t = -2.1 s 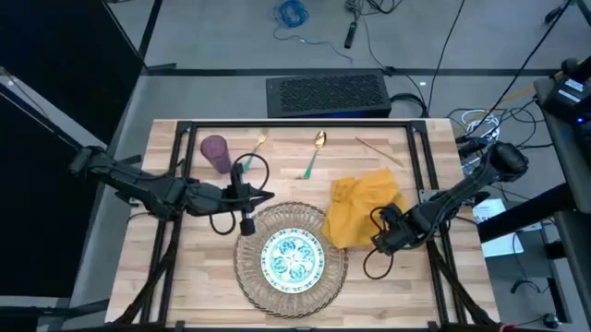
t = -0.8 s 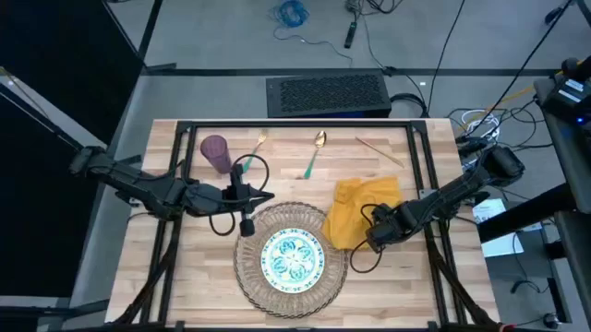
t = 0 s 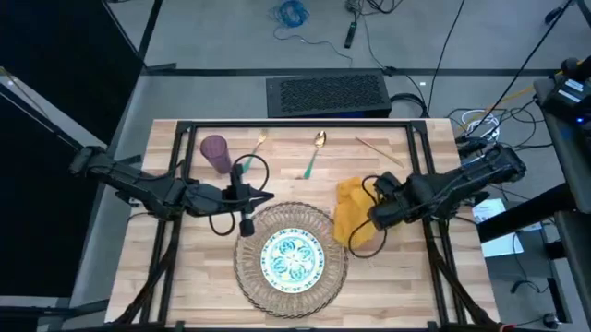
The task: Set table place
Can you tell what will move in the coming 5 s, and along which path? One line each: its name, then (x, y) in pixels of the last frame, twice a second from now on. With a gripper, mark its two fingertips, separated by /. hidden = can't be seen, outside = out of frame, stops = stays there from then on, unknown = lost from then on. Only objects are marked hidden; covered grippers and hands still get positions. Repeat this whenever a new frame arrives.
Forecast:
yellow cloth napkin: (362, 207) (351, 192) (337, 198) (338, 192) (333, 170) (342, 184) (324, 183) (335, 194) (354, 205) (356, 203) (359, 202)
left gripper: (274, 196)/(274, 194) (274, 196)/(274, 194) (274, 196)/(274, 194) (274, 195)/(274, 193) (274, 195)/(274, 193) (274, 196)/(274, 194) (273, 196)/(273, 194) (275, 197)/(275, 195) (290, 201)/(290, 199) (313, 201)/(313, 199) (324, 189)/(324, 185)
right gripper: (374, 193)/(376, 189) (350, 170)/(351, 166) (342, 183)/(343, 180) (349, 175)/(350, 171) (350, 153)/(351, 149) (350, 159)/(351, 155) (332, 158)/(333, 155) (362, 174)/(362, 172) (374, 189)/(374, 186) (380, 187)/(381, 183) (382, 184)/(389, 173)

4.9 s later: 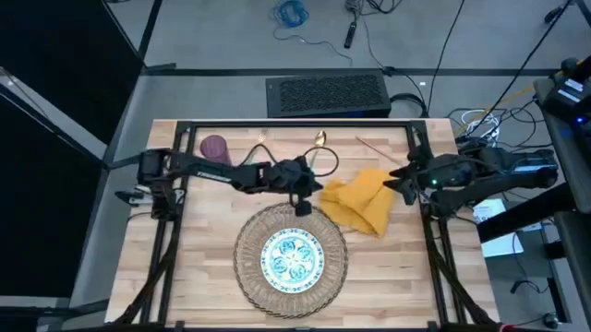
yellow cloth napkin: (359, 202) (360, 200) (360, 200) (360, 200) (360, 200) (360, 200) (360, 199) (331, 189) (309, 181) stops
left gripper: (323, 188)/(323, 186) (329, 194)/(328, 182) (327, 197)/(327, 184) (326, 195)/(327, 182) (326, 195)/(327, 186) (328, 194)/(329, 188) (332, 190)/(332, 186) (326, 169)/(326, 166) (317, 158)/(317, 155) (313, 157)/(313, 154) (311, 154)/(311, 151)
right gripper: (382, 184)/(389, 173) (383, 184)/(389, 173) (384, 184)/(391, 173) (384, 184)/(391, 173) (384, 184)/(391, 173) (384, 183)/(391, 173) (384, 182)/(391, 172) (380, 182)/(387, 171) (359, 182)/(368, 171) (339, 183)/(349, 171) (326, 185)/(335, 172)

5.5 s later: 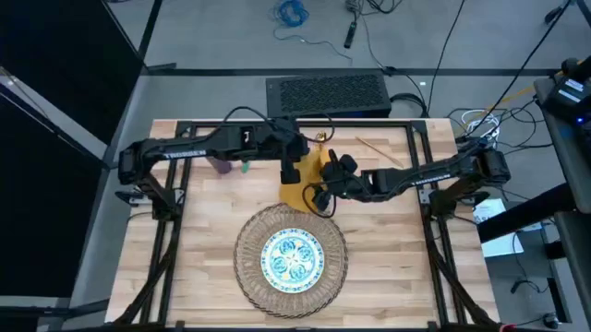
yellow cloth napkin: (307, 180) (311, 181) (315, 181) (317, 182) (321, 184) (324, 186) stops
left gripper: (309, 151)/(309, 148) (306, 150)/(306, 148) (302, 150)/(302, 147) (301, 149)/(301, 147) (300, 150)/(300, 147) (300, 149)/(300, 146) (301, 146)/(301, 143) (299, 147)/(299, 144) (295, 154)/(295, 150) (291, 170)/(291, 164) (288, 186)/(287, 177)
right gripper: (313, 187)/(322, 172) (322, 188)/(331, 175) (332, 190)/(339, 178) (333, 192)/(340, 181) (345, 200)/(351, 190) (351, 205)/(357, 196) (348, 209)/(355, 197) (332, 192)/(340, 178) (327, 175)/(335, 162) (328, 188)/(335, 174) (329, 200)/(335, 186)

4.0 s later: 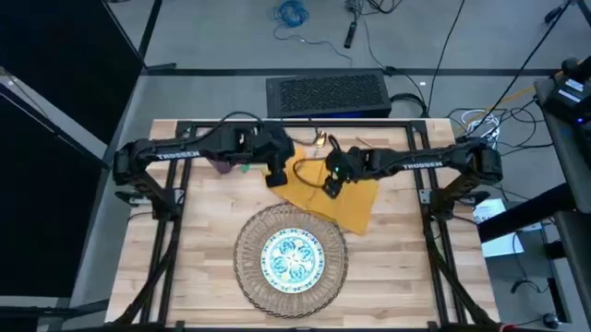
left gripper: (295, 154)/(295, 150) (291, 170)/(291, 164) (288, 186)/(287, 177) (285, 202)/(284, 190) (275, 198)/(273, 187) (264, 194)/(262, 184) (253, 190)/(251, 181) stops
right gripper: (327, 175)/(335, 162) (328, 188)/(335, 174) (329, 200)/(335, 186) (330, 212)/(334, 197) (330, 214)/(334, 201) (330, 215)/(333, 204) (331, 217)/(332, 207) (331, 215)/(332, 210) (336, 214)/(337, 210) (340, 210)/(341, 207) (332, 201)/(333, 197)

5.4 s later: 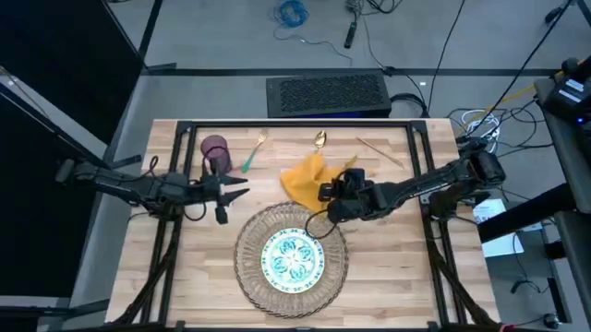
yellow cloth napkin: (324, 187) (329, 190) (333, 194) (336, 196) (338, 197) (341, 198) (346, 197) stops
right gripper: (325, 194)/(326, 190) (349, 211)/(350, 208) (361, 222)/(361, 218) (365, 223)/(367, 217) (363, 213)/(367, 202) (366, 207)/(370, 192) (367, 200)/(371, 186) (353, 190)/(358, 177) (340, 189)/(347, 176) stops

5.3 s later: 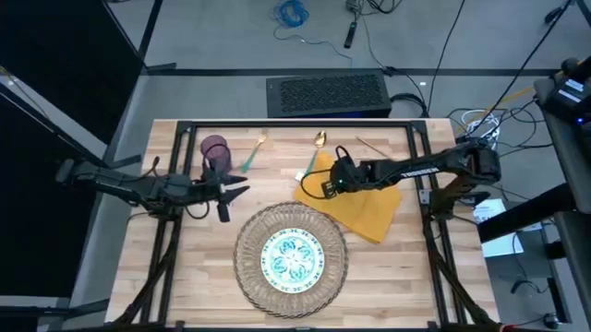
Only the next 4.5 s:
left gripper: (250, 186)/(248, 178) (264, 186)/(262, 178) (277, 185)/(275, 177) (281, 186)/(282, 178) (280, 188)/(284, 179) (278, 191)/(286, 180) (272, 187)/(280, 177) (282, 188)/(290, 178) (290, 186)/(295, 179) (307, 179)/(310, 175)
right gripper: (341, 186)/(348, 173) (341, 181)/(349, 168) (342, 176)/(350, 163) (346, 173)/(354, 162) (354, 173)/(361, 163) (362, 172)/(368, 164) (362, 174)/(367, 166) stops

